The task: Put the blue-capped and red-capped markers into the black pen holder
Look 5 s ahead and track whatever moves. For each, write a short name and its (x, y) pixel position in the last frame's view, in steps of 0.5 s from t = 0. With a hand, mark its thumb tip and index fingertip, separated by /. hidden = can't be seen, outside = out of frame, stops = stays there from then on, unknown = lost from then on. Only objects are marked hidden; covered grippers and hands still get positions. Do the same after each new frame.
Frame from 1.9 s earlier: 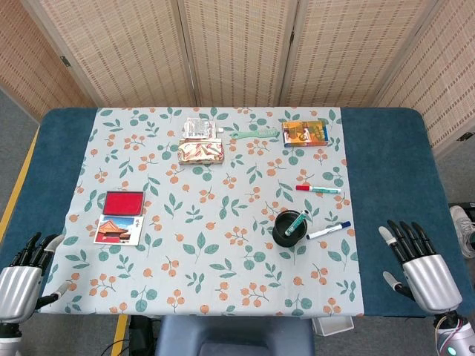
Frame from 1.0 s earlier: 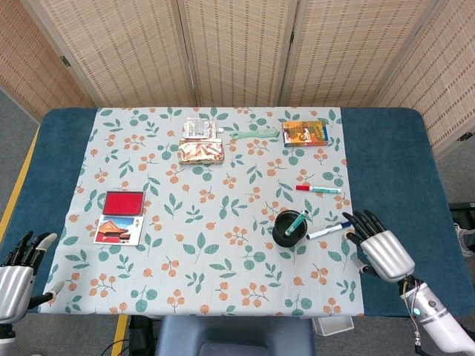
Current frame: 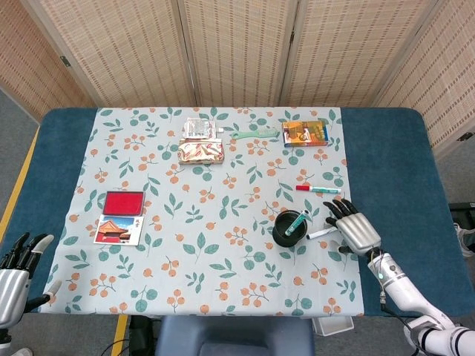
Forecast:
blue-capped marker: (329, 230) (329, 230) (329, 230) (329, 230) (332, 229) (323, 228) (286, 226) (285, 228) (285, 230) stops
right robot hand: (332, 242)/(327, 225) (327, 239)/(321, 224) (323, 238)/(317, 224) (322, 236)/(318, 226) (326, 235)/(322, 224) (316, 234)/(318, 224) (280, 232)/(282, 217) (279, 232)/(283, 200) (302, 222)/(308, 180) (340, 209)/(342, 175) (351, 205)/(347, 185)

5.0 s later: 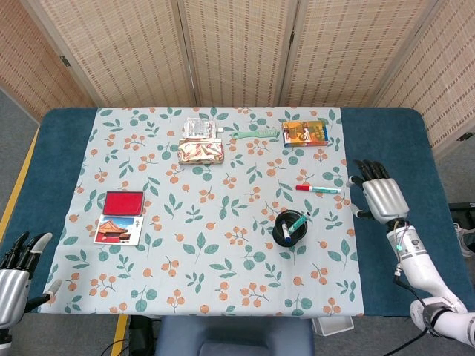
red-capped marker: (318, 189) (318, 189) (318, 189) (318, 189) (318, 189) (318, 189) (318, 188) (311, 187) (296, 199) (287, 214) (287, 221)
left robot hand: (59, 280)/(51, 234) (58, 274)/(53, 234) (55, 272)/(49, 231) (51, 271)/(43, 230) (47, 271)/(38, 230) (45, 271)/(36, 230) (40, 272)/(30, 231) (48, 271)/(41, 230) stops
right robot hand: (351, 205)/(347, 185) (333, 200)/(331, 182) (324, 194)/(324, 179) (315, 193)/(315, 181) (310, 194)/(310, 182) (310, 194)/(309, 183) (308, 193)/(307, 183) (302, 191)/(301, 181) (289, 204)/(289, 193) (281, 217)/(282, 207) (281, 224)/(283, 214)

